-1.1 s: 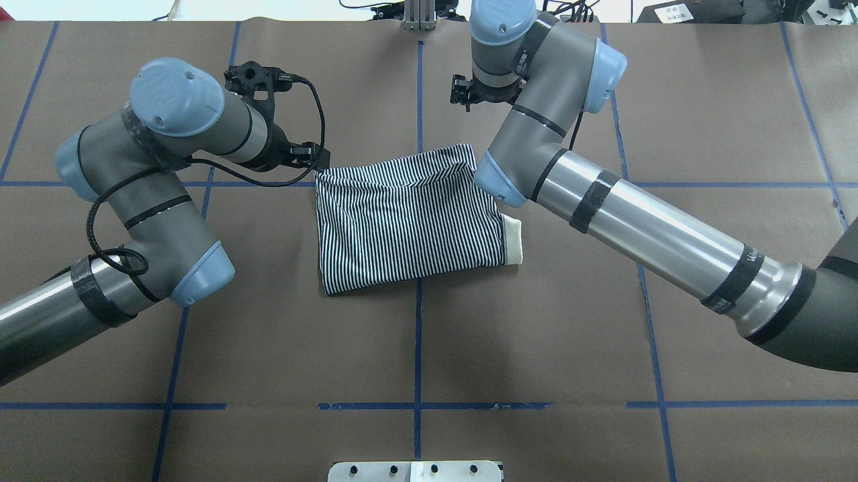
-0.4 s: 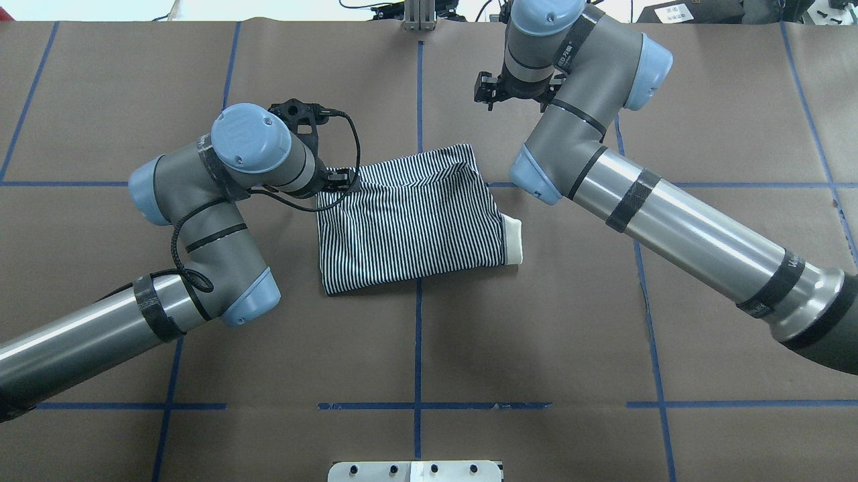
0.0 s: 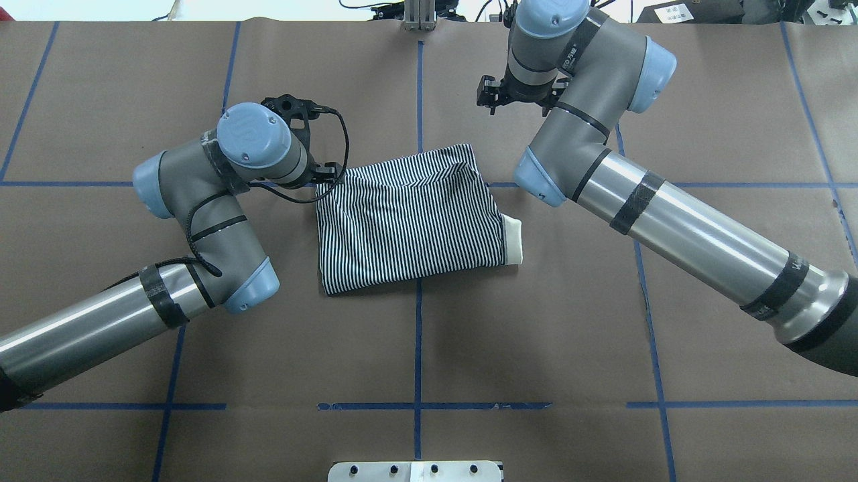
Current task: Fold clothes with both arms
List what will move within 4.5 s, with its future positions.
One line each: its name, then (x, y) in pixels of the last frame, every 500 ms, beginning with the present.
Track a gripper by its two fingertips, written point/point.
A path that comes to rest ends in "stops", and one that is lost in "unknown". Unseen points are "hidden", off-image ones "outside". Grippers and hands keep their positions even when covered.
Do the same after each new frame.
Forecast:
robot's left gripper: (284, 177)/(330, 180) (229, 114)/(276, 126) (130, 82)/(176, 106) outside/(0, 88) outside outside outside stops
robot's right gripper: (493, 111)/(541, 113) (506, 113)/(554, 114) (618, 116)/(666, 109) (836, 158)/outside outside outside outside outside outside outside

